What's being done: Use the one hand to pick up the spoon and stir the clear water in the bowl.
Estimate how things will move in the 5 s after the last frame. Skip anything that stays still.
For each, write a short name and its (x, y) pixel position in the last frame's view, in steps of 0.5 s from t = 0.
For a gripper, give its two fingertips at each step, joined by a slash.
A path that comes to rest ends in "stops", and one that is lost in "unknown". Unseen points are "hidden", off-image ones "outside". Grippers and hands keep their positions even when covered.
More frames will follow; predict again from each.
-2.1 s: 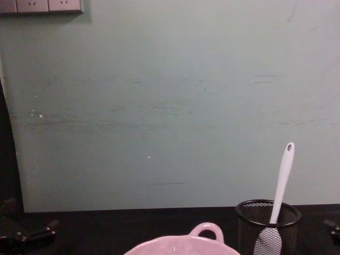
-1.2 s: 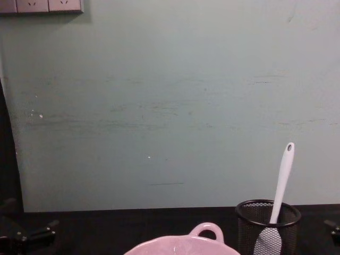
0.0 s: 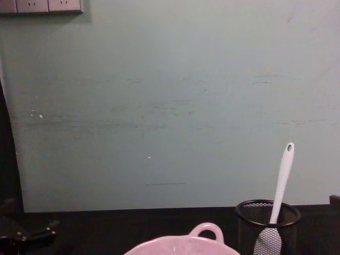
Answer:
white silicone spatula: (275, 214) (275, 214) (275, 214) (275, 214) (275, 214) (275, 214) (275, 214) (274, 213) (275, 211) (277, 197) (266, 158)
robot's right gripper: (334, 202)/outside (326, 180)/outside (298, 161)/(328, 174) (273, 153)/(302, 166) (265, 154)/(294, 166) (262, 154)/(291, 166) (264, 155)/(288, 165) (272, 158)/(282, 162) (276, 160)/(280, 162) (280, 143)/(284, 145) (270, 99)/(275, 100)

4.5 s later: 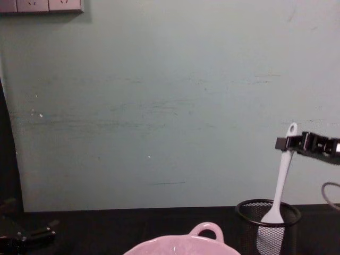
white silicone spatula: (277, 197) (266, 158) (255, 119) (223, 136) (186, 167) (173, 198) (170, 205) (169, 209) (160, 219) (152, 220) (161, 208)
robot's right gripper: (280, 143)/(284, 145) (270, 99)/(275, 100) (253, 61)/(257, 62) (213, 64)/(217, 64) (173, 111)/(177, 111) (158, 143)/(162, 142) (157, 148)/(161, 147) (160, 150)/(164, 149) (146, 165)/(150, 163) (129, 168)/(133, 166) (146, 157)/(151, 155)

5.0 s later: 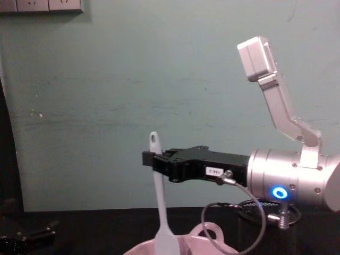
white silicone spatula: (161, 208) (154, 220) (147, 231) (151, 220) (163, 207) (173, 212) (151, 223) (143, 215) (164, 205) (175, 216) (161, 217)
robot's right gripper: (146, 157)/(151, 155) (171, 160)/(175, 158) (136, 175)/(140, 172) (119, 162)/(123, 160) (146, 154)/(151, 152) (160, 161)/(165, 158) (128, 165)/(132, 163) (119, 161)/(124, 158) (146, 151)/(150, 148) (157, 161)/(161, 158) (121, 165)/(125, 162)

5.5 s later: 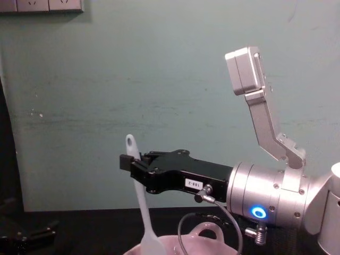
white silicone spatula: (146, 214) (171, 207) (168, 225) (142, 222) (148, 208) (172, 206) (164, 220) (140, 221) (148, 215) (166, 224) (177, 231)
robot's right gripper: (124, 160)/(129, 157) (153, 155)/(157, 152) (145, 165)/(150, 163) (116, 162)/(121, 160) (128, 154)/(133, 152) (156, 152)/(160, 150) (141, 165)/(146, 162) (112, 163)/(117, 160) (129, 159)/(134, 156) (160, 155)/(164, 152) (152, 179)/(157, 176)

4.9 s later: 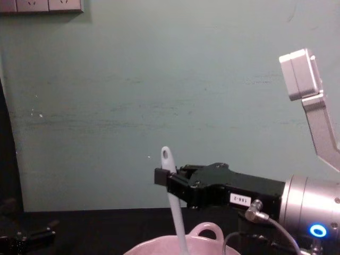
white silicone spatula: (181, 232) (162, 228) (153, 225) (177, 219) (184, 205) (194, 161) (227, 138) (262, 137) (273, 153) (273, 175) (273, 197)
robot's right gripper: (158, 174)/(163, 172) (124, 177)/(128, 174) (128, 171)/(133, 169) (156, 168)/(160, 166) (160, 145)/(165, 144) (179, 100)/(183, 100) (228, 76)/(232, 77) (268, 81)/(272, 83) (285, 101)/(289, 104) (284, 131)/(288, 133) (279, 149)/(283, 151)

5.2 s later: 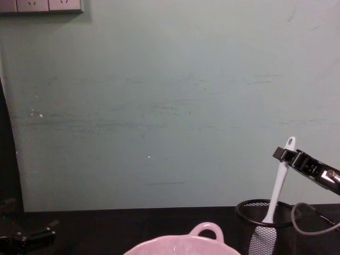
white silicone spatula: (273, 206) (274, 209) (275, 212) (274, 214) stops
robot's right gripper: (279, 152)/(283, 155) (281, 155)/(285, 157) (281, 158)/(285, 160) (280, 159)/(284, 161) (272, 154)/(289, 164) (267, 151)/(295, 167) (270, 148)/(301, 161) (304, 149)/(339, 157) (334, 155)/outside (336, 182)/outside (332, 186)/outside

